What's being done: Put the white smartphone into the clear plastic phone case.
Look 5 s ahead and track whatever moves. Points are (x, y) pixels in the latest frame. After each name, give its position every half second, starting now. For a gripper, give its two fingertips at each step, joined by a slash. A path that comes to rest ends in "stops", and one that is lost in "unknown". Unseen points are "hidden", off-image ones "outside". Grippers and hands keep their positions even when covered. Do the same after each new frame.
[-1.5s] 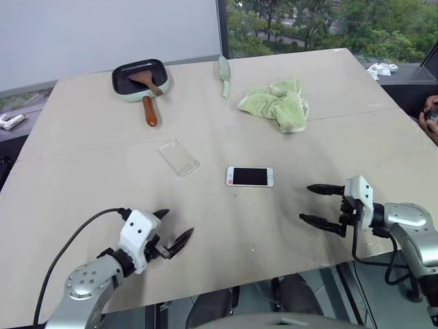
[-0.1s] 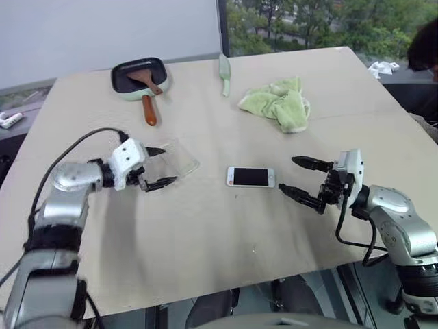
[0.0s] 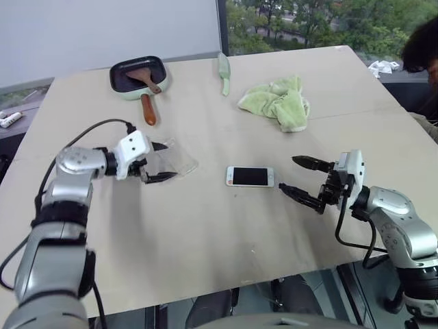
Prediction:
clear plastic phone case: (178, 157) (175, 157) (172, 157) (172, 160) (183, 167) (194, 170) (209, 181) (211, 182) (214, 181) (206, 178) (205, 186)
left gripper: (178, 173)/(168, 147) (178, 174)/(172, 158) (179, 175)/(176, 168) (179, 180)/(180, 170) (187, 186)/(188, 178) (196, 195)/(196, 192) (219, 196)/(218, 193) (202, 190)/(199, 171) (198, 198)/(205, 171) (202, 196)/(206, 185) (214, 206)/(213, 204)

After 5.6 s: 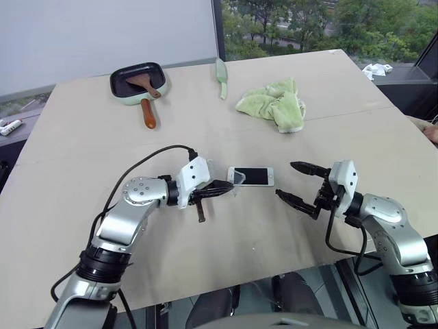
clear plastic phone case: (220, 178) (222, 178) (227, 177) (222, 181) (225, 185) (228, 192) (228, 200) (228, 208) (227, 208) stops
white smartphone: (250, 176) (251, 176) (256, 176) (253, 175) (250, 175) (250, 175) (250, 175) (250, 175) (243, 187) (234, 201) (234, 205)
left gripper: (234, 186)/(233, 184) (218, 197)/(215, 177) (214, 195)/(220, 167) (215, 193)/(217, 187) (221, 197)/(221, 194) (216, 203)/(211, 194) (199, 208)/(189, 190) (183, 213)/(167, 186) (183, 213)/(166, 184) (181, 210)/(165, 180) (193, 207)/(180, 183)
right gripper: (276, 191)/(290, 164) (275, 190)/(289, 162) (276, 194)/(290, 166) (276, 198)/(288, 169) (273, 201)/(285, 171) (269, 199)/(279, 170) (265, 193)/(271, 167) (261, 188)/(264, 163) (258, 197)/(256, 172) (253, 209)/(247, 183) (253, 212)/(247, 187)

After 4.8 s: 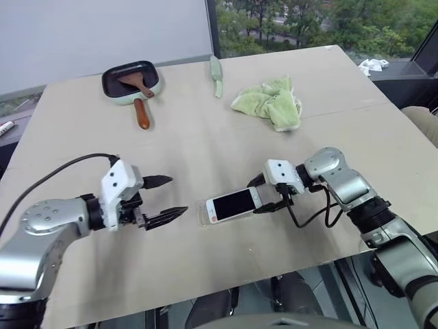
clear plastic phone case: (224, 209) (225, 210) (226, 210) (226, 210) (228, 210) (226, 210) (226, 210) (231, 210) (235, 208) (233, 208) (230, 208)
left gripper: (188, 207)/(173, 179) (201, 207)/(191, 189) (214, 207)/(209, 198) (223, 206)/(222, 204) (224, 203)/(222, 201) (228, 205)/(226, 203) (200, 207)/(198, 205) (203, 213)/(201, 211) (209, 210)/(208, 208) (201, 193)/(200, 191) (226, 210)/(224, 208)
right gripper: (253, 212)/(247, 186) (253, 213)/(248, 188) (254, 214)/(248, 190) (254, 215)/(249, 190) (253, 215)/(250, 185) (266, 202)/(266, 194) (265, 200)/(265, 198) (264, 203)/(264, 200) (261, 205)/(261, 202) (264, 196)/(264, 193) (242, 193)/(242, 189)

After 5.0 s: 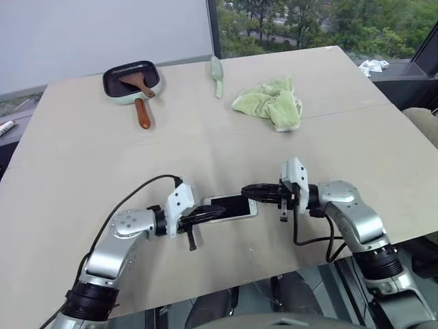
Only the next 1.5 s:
right gripper: (242, 193)/(242, 189) (246, 199)/(246, 196) (250, 206)/(250, 203) (251, 209)/(251, 206)

